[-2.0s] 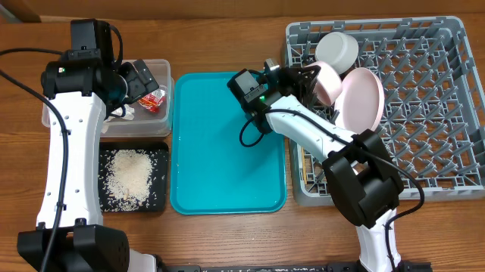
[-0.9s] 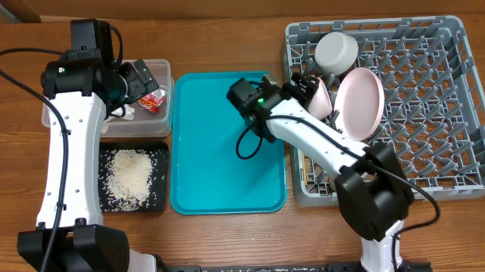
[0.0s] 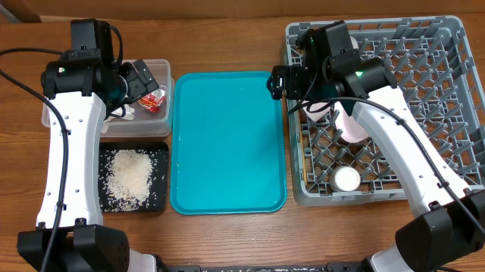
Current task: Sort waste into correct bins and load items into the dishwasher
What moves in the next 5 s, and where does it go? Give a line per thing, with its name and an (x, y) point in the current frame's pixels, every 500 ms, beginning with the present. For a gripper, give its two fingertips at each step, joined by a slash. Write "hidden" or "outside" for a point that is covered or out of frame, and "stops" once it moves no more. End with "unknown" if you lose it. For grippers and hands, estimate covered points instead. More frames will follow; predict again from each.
robot's right gripper: (268, 86)/(303, 86) (265, 87)/(299, 88) (265, 87)/(299, 88) (269, 72)/(305, 73) (330, 41)/(378, 42) (368, 106)/(412, 109) (363, 139)/(401, 140) (366, 145)/(405, 146) (356, 152)/(394, 152) stops

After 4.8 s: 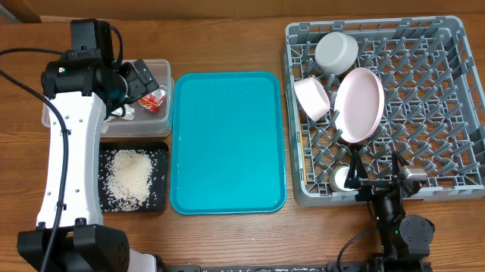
robot's left gripper: (114, 106)/(149, 84) (114, 106)/(149, 84) (120, 103)/(157, 82) (123, 101)/(166, 82) (117, 140)/(161, 121) (139, 176)/(170, 155) (141, 144)/(168, 140) (142, 155)/(177, 154) (142, 158)/(183, 163) stops

